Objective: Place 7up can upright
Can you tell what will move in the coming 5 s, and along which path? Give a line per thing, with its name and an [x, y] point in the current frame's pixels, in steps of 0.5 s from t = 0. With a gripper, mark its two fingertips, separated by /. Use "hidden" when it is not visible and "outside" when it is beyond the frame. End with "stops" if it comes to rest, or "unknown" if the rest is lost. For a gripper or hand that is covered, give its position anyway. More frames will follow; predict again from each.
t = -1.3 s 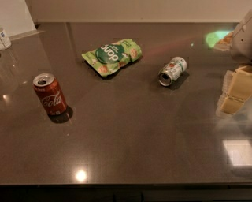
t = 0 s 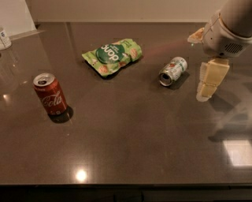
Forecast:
white and green 7up can: [173, 71] [173, 71] [173, 71] [173, 71] [173, 71] [173, 71] [173, 71] [173, 71] [174, 68] [175, 64] [176, 60]
robot gripper: [189, 40]/[202, 100] [179, 39]/[198, 93] [169, 38]/[195, 85] [161, 42]/[193, 84] [154, 48]/[192, 85] [150, 56]/[192, 87] [150, 64]/[190, 88] [157, 70]/[181, 85] [160, 67]/[177, 80] [161, 59]/[176, 76] [162, 50]/[173, 70]

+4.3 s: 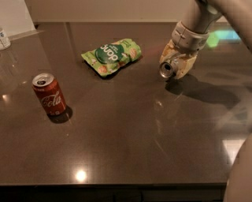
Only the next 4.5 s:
white and green 7up can: [175, 65] [176, 62] [172, 62] [167, 65] [161, 67] [160, 73] [160, 78] [159, 82] [159, 83] [160, 84]
robot gripper: [161, 62]/[176, 78] [162, 53]/[174, 72] [161, 51]/[169, 69] [159, 53]/[162, 69] [157, 54]/[155, 68] [157, 59]/[155, 74] [157, 63]/[155, 79] [158, 67]/[155, 84] [158, 69]/[155, 86] [158, 66]/[158, 92]

